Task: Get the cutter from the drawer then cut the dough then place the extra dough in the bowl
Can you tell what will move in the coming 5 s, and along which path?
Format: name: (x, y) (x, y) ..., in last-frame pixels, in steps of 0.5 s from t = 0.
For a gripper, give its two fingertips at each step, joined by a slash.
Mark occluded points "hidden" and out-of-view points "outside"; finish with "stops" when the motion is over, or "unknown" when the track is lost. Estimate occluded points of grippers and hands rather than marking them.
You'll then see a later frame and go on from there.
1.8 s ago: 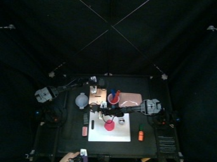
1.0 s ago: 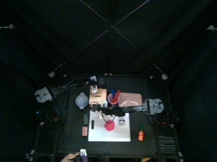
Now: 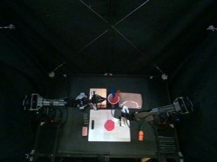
left gripper: (106, 99)/(106, 98) (102, 110)/(102, 108) (102, 110)/(102, 108) (102, 110)/(102, 108) (101, 110)/(101, 108) (99, 110)/(98, 108) (97, 110)/(96, 108) stops
right gripper: (118, 118)/(118, 115) (120, 122)/(121, 117) (120, 123)/(121, 118) (120, 124)/(121, 119) (119, 122)/(120, 120) (114, 124)/(115, 121) (110, 126)/(110, 123) stops

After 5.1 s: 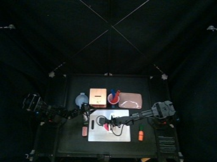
left gripper: (97, 110)/(96, 108) (97, 110)/(96, 108) (98, 111)/(98, 109) (101, 118)/(101, 115) (105, 123)/(106, 117) (105, 125)/(105, 119) (106, 126)/(106, 120) (107, 127)/(106, 121) (108, 127)/(108, 122) stops
right gripper: (109, 125)/(110, 123) (109, 126)/(109, 123) (109, 127)/(110, 121) (111, 127)/(112, 119) (114, 122)/(113, 117) (113, 124)/(113, 119) (112, 125)/(112, 121) (112, 126)/(112, 122) stops

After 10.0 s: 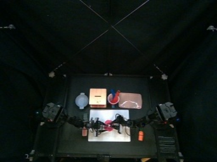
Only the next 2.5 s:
small metal cookie cutter: (109, 125) (107, 123) stops
pink dough: (109, 125) (107, 123) (106, 122) stops
left gripper: (107, 130)/(107, 125) (106, 128)/(106, 122) (104, 126)/(105, 120) (103, 123)/(104, 118) (103, 122)/(103, 119) (103, 122)/(103, 121)
right gripper: (110, 126)/(110, 123) (110, 128)/(111, 123) (110, 130)/(111, 122) (110, 126)/(110, 119) (109, 124)/(109, 118) (107, 124)/(107, 118)

